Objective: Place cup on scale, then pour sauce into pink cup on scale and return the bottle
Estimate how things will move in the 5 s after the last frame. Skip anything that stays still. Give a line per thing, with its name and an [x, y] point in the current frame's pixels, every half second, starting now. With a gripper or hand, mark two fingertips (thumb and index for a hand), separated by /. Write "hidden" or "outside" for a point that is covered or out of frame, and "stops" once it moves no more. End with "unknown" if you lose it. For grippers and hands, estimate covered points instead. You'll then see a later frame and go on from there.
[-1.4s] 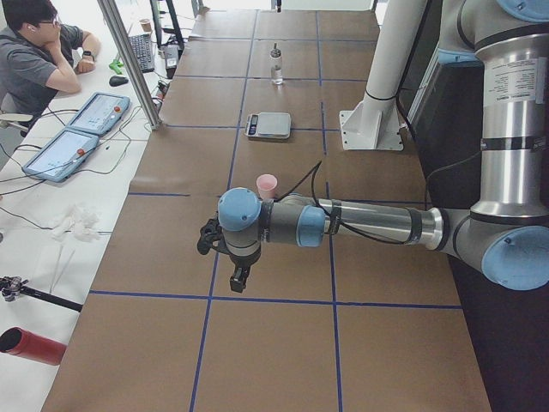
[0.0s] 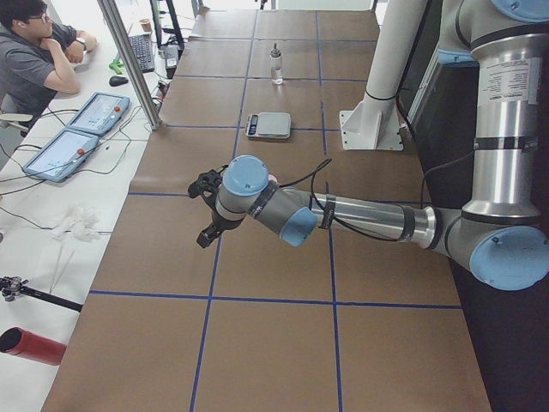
pink cup: [267, 186] [267, 186] [267, 186] [267, 186] [267, 187] [266, 182] [265, 172] [264, 162] [266, 144] [271, 122] [273, 114]
left gripper: [201, 246]/[205, 240] [213, 231]/[218, 226] [226, 216]/[230, 211] [238, 201]/[243, 196] [258, 194]/[260, 188] [265, 186]/[267, 180] [265, 176]/[266, 171] [264, 167]/[266, 162] [267, 149]/[269, 144] [273, 125]/[274, 120] [271, 122]/[272, 116]
hand on the right: [68, 54]/[70, 63] [63, 48]/[63, 53] [59, 41]/[56, 43] [54, 34]/[49, 33] stops

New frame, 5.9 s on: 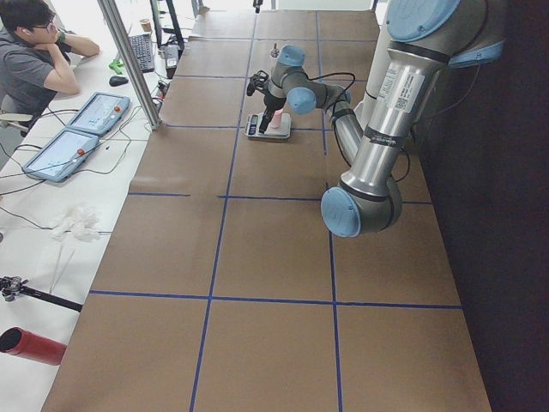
left gripper: [261, 133]/[264, 126] [238, 190]/[242, 183] [216, 247]/[219, 239] [201, 292]/[205, 284] [221, 298]/[223, 291] [238, 305]/[241, 297] [238, 302]/[240, 294] stops
right gripper: [256, 13]/[258, 10] [268, 30]/[269, 27] [280, 48]/[279, 43] [291, 65]/[289, 58] [287, 69]/[285, 61] [284, 72]/[281, 64] [278, 74]/[276, 66] [275, 74]/[273, 67] [274, 74]/[273, 67] [273, 73]/[272, 67] [269, 73]/[268, 66]

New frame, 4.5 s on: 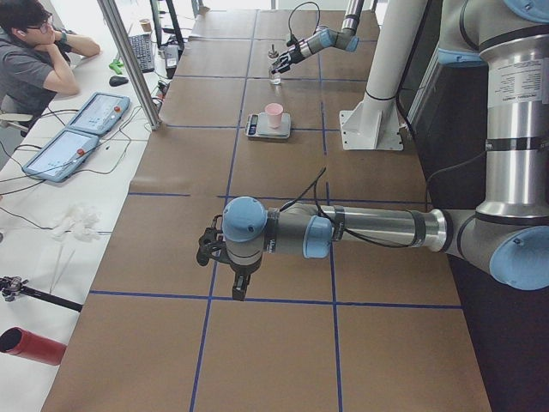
clear glass sauce bottle: [274, 66] [271, 66] [268, 65] [265, 66] [264, 69] [265, 72] [264, 74] stops
right gripper: [273, 73]/[272, 67] [269, 73]/[268, 66] [266, 72]/[264, 65] [263, 74]/[262, 65] [263, 77]/[261, 66] [265, 78]/[262, 67] [264, 80]/[261, 68] stops

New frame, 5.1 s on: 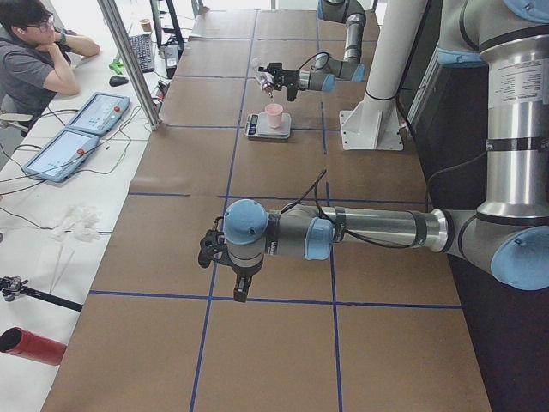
clear glass sauce bottle: [262, 77] [262, 77] [262, 77] [262, 77] [262, 77] [263, 77] [265, 78] [266, 78] [268, 72] [269, 66] [269, 65]
right gripper: [262, 83]/[259, 69] [262, 83]/[259, 69] [262, 83]/[259, 69] [262, 83]/[259, 69] [262, 83]/[259, 68] [262, 83]/[260, 69] [263, 84]/[261, 72] [264, 85]/[263, 74] [265, 79]/[264, 69] [267, 72]/[266, 65] [266, 71]/[266, 63]

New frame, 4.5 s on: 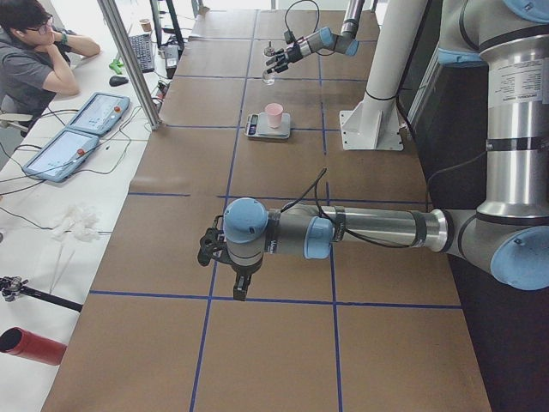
right gripper: [267, 72]/[266, 64] [266, 71]/[266, 63] [266, 70]/[266, 62] [266, 70]/[266, 62] [266, 70]/[266, 63] [266, 71]/[266, 63] [267, 72]/[267, 64] [268, 72]/[268, 64] [271, 73]/[270, 63] [273, 74]/[271, 63] [280, 73]/[278, 62]

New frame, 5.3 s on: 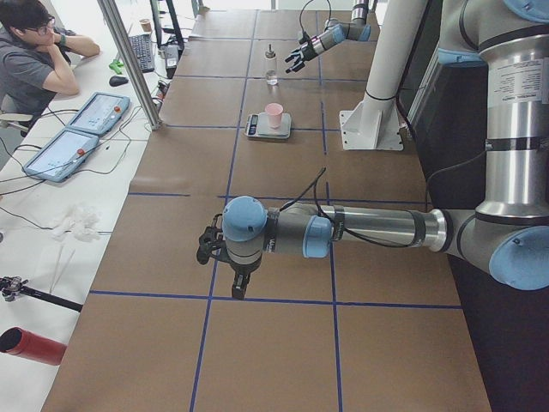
right gripper: [287, 72]/[285, 61] [281, 52]/[278, 42] [275, 33]/[271, 24] [270, 18]/[266, 10] outside outside outside [274, 11]/[274, 8] [275, 11]/[276, 9] stops
hand on the left: [41, 45]/[47, 40] [41, 44]/[47, 40] [41, 44]/[47, 40] [40, 43]/[46, 38] [40, 39]/[45, 33] [37, 37]/[40, 29] [29, 38]/[28, 26] [26, 37]/[24, 25] [29, 36]/[31, 25] stops

